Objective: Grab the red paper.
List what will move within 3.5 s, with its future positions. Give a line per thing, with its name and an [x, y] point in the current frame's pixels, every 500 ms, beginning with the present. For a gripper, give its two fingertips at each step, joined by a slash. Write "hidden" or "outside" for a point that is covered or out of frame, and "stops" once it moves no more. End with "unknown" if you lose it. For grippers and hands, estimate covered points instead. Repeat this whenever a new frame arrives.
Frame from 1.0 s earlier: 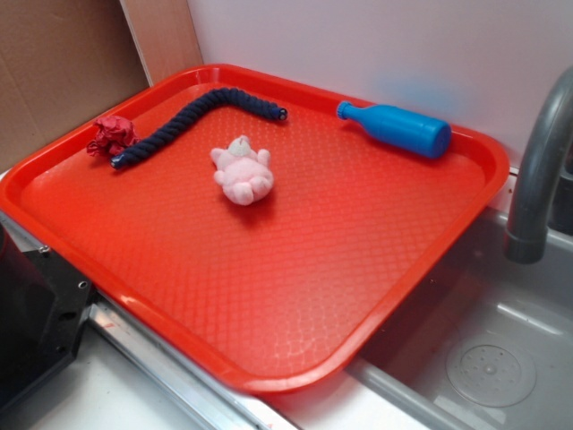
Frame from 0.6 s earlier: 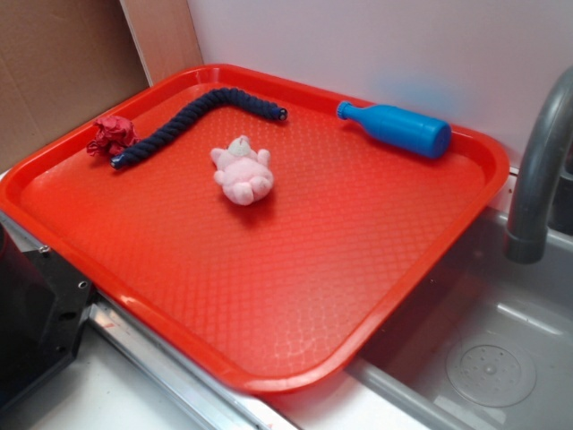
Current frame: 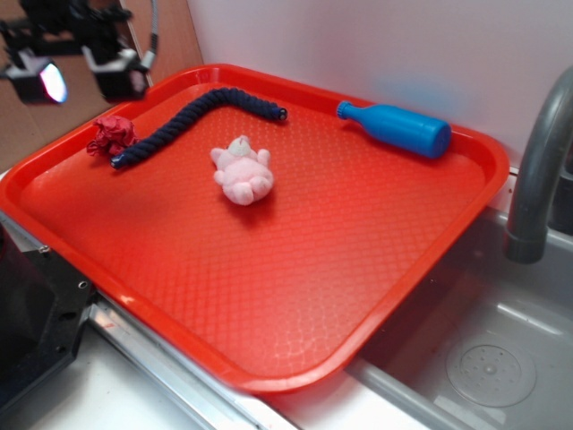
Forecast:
crumpled red paper: [112, 136] [112, 136] [112, 136] [114, 134] [126, 125] [133, 111] [129, 63] [125, 25]
robot's right gripper: [61, 107]/[125, 104] [66, 110]/[133, 103] [52, 102]/[116, 89] [70, 134]/[128, 121] [113, 140]/[162, 133] [126, 137]/[153, 136] [115, 46]/[139, 47] [120, 27]/[143, 30]

